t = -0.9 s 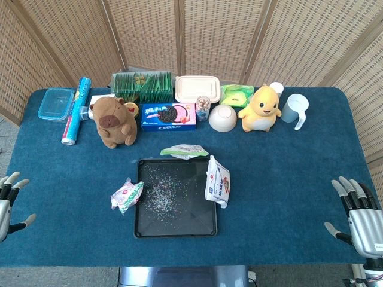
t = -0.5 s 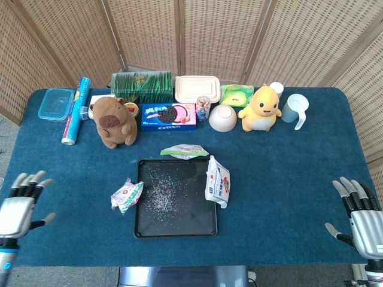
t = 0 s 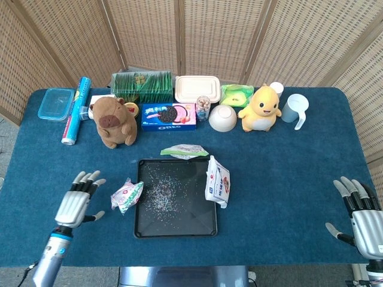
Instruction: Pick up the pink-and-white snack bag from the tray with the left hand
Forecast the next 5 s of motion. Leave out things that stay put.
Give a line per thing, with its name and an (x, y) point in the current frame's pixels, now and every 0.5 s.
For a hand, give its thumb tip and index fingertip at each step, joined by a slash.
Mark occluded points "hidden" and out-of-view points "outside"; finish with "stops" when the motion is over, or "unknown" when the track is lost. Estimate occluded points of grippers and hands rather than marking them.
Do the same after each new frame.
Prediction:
pink-and-white snack bag: (127, 196) (127, 196) (127, 194) (124, 186) (124, 181) (130, 193) (123, 202) (127, 189) (130, 189) stops
left robot hand: (104, 212)/(105, 181) (118, 207)/(119, 176) (118, 204)/(116, 182) (114, 197)/(108, 181) (112, 191)/(108, 173) (115, 196)/(119, 178) (109, 199)/(120, 184) (120, 186)/(129, 176) (122, 184)/(132, 174) (122, 183)/(133, 173) (120, 181)/(131, 169)
right robot hand: (327, 224)/(335, 181) (329, 224)/(339, 181) (328, 224)/(338, 181) (327, 224)/(336, 181) (326, 224)/(335, 181) (326, 224)/(334, 181) (323, 224)/(329, 181) stops

